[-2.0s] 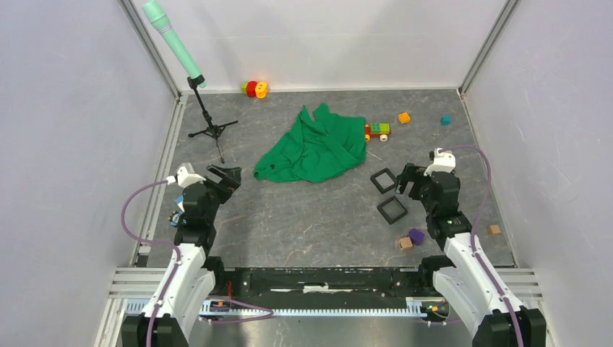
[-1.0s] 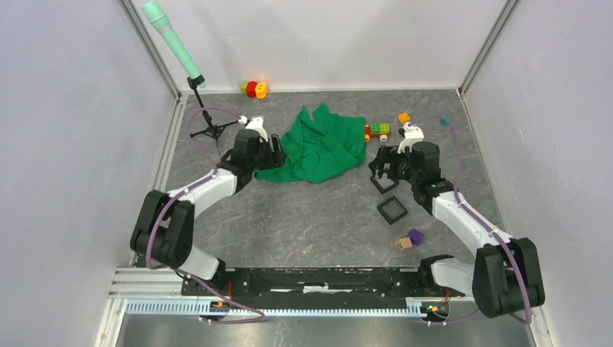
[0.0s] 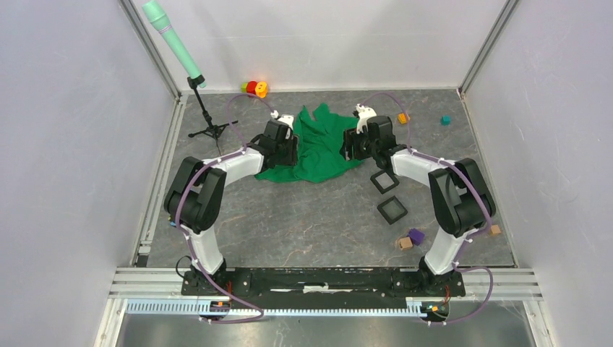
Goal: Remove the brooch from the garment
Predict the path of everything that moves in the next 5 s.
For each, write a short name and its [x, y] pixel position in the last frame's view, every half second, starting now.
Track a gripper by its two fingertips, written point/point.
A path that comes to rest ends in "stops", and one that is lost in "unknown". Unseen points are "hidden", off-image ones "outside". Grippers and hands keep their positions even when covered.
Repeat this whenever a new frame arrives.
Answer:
green garment: [313, 146] [313, 146] [313, 147] [311, 148] [309, 149] [306, 151] [306, 166] [309, 166] stops
robot's left gripper: [284, 157]/[296, 159] [289, 159]/[297, 160] [284, 157]/[284, 157] [260, 146]/[260, 146] [243, 85]/[243, 85] [246, 172]/[246, 172] [233, 191]/[250, 181] [255, 175]/[267, 168] [262, 168]/[274, 161] stops
robot's right gripper: [342, 151]/[356, 147] [341, 151]/[350, 149] [348, 149]/[348, 149] [361, 138]/[361, 138] [368, 75]/[368, 75] [361, 173]/[361, 173] [342, 189]/[350, 185] [307, 170]/[315, 165] [298, 165]/[305, 161] [300, 168]/[300, 168] [304, 168]/[304, 168]

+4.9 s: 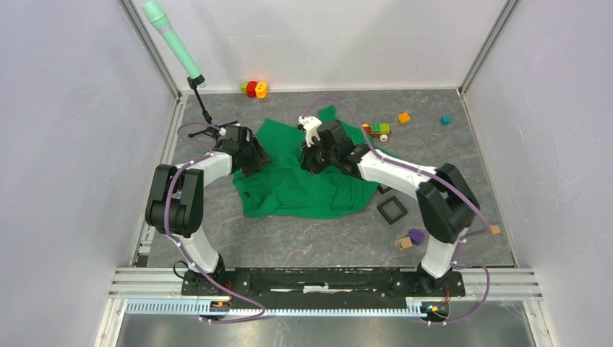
robot's left gripper: [257, 169]/[270, 161] [260, 170]/[274, 163] [280, 179]/[294, 174] [289, 177]/[289, 177] [289, 176]/[289, 176] [289, 176]/[289, 176] [282, 152]/[282, 152] [282, 138]/[282, 138] [266, 154]/[279, 147] [269, 189]/[282, 186] [269, 199]/[274, 197]
robot's right gripper: [303, 166]/[303, 166] [312, 182]/[312, 182] [311, 182]/[311, 182] [308, 184]/[312, 180] [306, 184]/[310, 179] [306, 180]/[306, 180] [310, 197]/[310, 197] [307, 236]/[307, 235] [311, 213]/[318, 205] [312, 204]/[322, 196] [317, 202]/[317, 201]

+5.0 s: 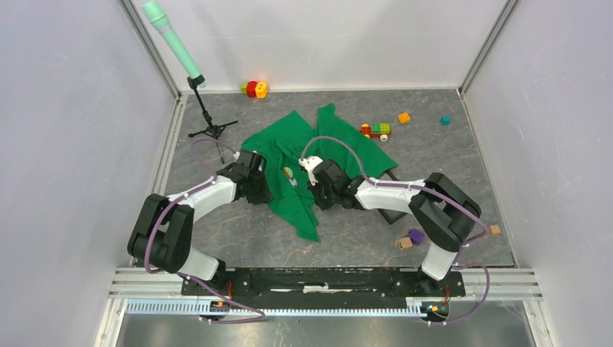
robot's left gripper: [268, 200]/[271, 199] [249, 199]/[250, 198] [262, 187]/[272, 185] [283, 188]/[293, 189] [286, 186]/[295, 187] [288, 182]/[296, 184] [286, 182]/[295, 183] [284, 185]/[296, 186] [285, 186]/[287, 186] stops
robot's right gripper: [317, 201]/[317, 201] [333, 199]/[333, 199] [327, 198]/[330, 195] [316, 188]/[323, 183] [314, 191]/[314, 191] [303, 182]/[303, 182] stops

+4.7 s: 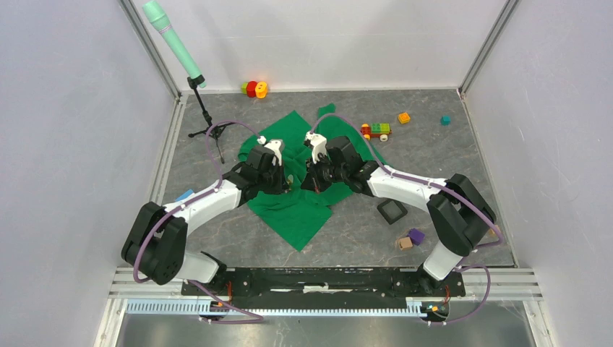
small ornate brooch: [289, 180] [292, 181] [295, 182] [300, 180] [303, 178] [304, 178] [303, 179] stops
robot's left gripper: [287, 186]/[287, 186] [288, 187]/[288, 187] [293, 187]/[293, 187] [299, 181]/[299, 181] stops
robot's right gripper: [302, 186]/[302, 186] [304, 186]/[304, 186] [312, 194]/[322, 188] [308, 186]/[316, 183] [308, 180]/[311, 180] [307, 178]/[309, 178] [305, 176]/[308, 177] [305, 177]/[307, 177] [304, 178]/[305, 179] [303, 179]/[305, 179] [306, 186]/[310, 186]

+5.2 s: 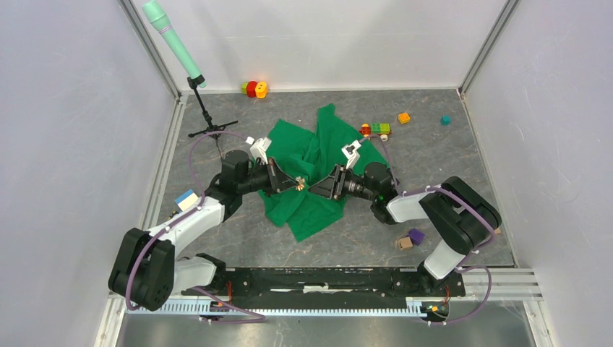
robot's right gripper: [308, 189]/[312, 189] [305, 177]/[305, 177] [313, 169]/[321, 167] [316, 175]/[322, 172] [312, 176]/[313, 172] [310, 175]/[311, 174] [307, 175]/[307, 174] stops

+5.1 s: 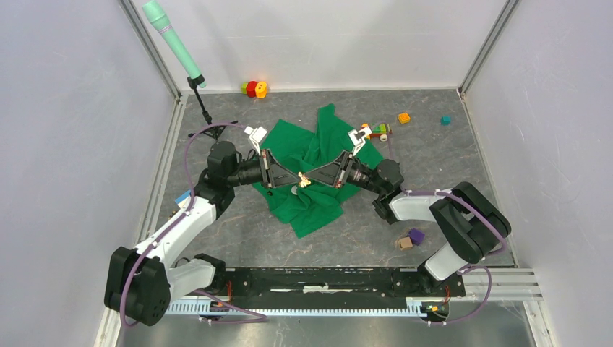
green garment: [313, 171] [312, 170] [306, 163] [292, 158] [290, 158] stops
small ornate brooch: [304, 179] [303, 181] [287, 175] [265, 167] [275, 167] [284, 172] [286, 172] [291, 173] [299, 174] [306, 178] [306, 190]
black square frame box: hidden hidden hidden [384, 180] [378, 182] [370, 185] [368, 183] [362, 187] [354, 193] [354, 194] [341, 202]
robot's left gripper: [301, 179]/[301, 179] [306, 185]/[306, 185] [318, 195]/[318, 195] [259, 168]/[259, 168] [277, 167]/[277, 167] [283, 169]/[283, 169] [286, 171]/[286, 171] [287, 172]/[287, 172] [292, 172]/[292, 172] [304, 178]/[304, 178] [304, 192]/[304, 192]
robot's right gripper: [307, 173]/[307, 172] [320, 169]/[322, 167] [364, 173]/[384, 172] [384, 178]/[404, 183] [367, 178]/[388, 175] [361, 189]/[381, 182] [358, 185]/[380, 178] [358, 185]/[377, 178] [352, 183]/[367, 178] [349, 189]/[363, 188] [341, 196]/[350, 198]

